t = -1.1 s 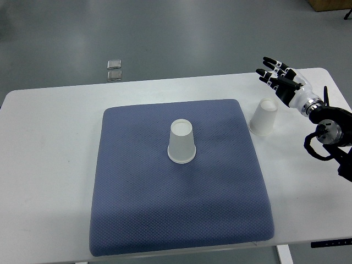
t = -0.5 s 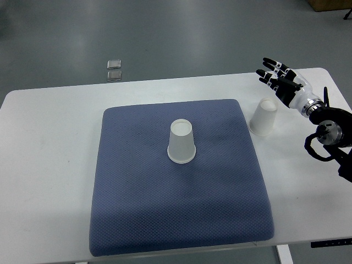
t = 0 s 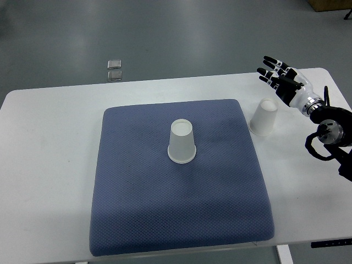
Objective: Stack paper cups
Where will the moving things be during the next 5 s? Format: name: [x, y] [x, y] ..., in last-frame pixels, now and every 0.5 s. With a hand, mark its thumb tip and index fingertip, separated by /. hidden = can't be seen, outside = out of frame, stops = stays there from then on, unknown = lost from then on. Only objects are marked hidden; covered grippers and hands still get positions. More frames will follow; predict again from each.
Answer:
five-fingered robot hand: [260, 77]/[264, 57] [269, 69]/[274, 50] [269, 60]/[272, 40] [248, 67]/[246, 40] [238, 84]/[230, 56] [240, 88]/[230, 61] [245, 113]/[230, 91] [254, 120]/[237, 101] [265, 118]/[248, 100] [272, 118]/[255, 101] [272, 116]/[256, 101]

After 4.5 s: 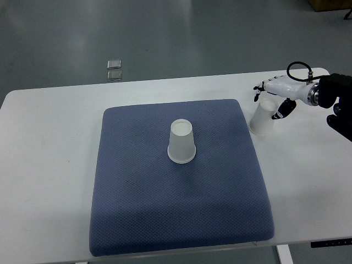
white paper cup: [263, 117] [264, 116] [264, 115] [256, 96] [216, 69] [172, 93] [173, 107] [177, 112] [179, 113] [182, 119] [183, 128]
five-fingered robot hand: [272, 118]/[255, 101] [272, 116]/[256, 101] [272, 115]/[257, 101] [264, 97]/[250, 82] [227, 69]/[209, 52] [184, 90]/[161, 75] [184, 103]/[160, 91] [186, 108]/[163, 97] [189, 110]/[166, 99] [194, 115]/[169, 104] [199, 119]/[172, 108]

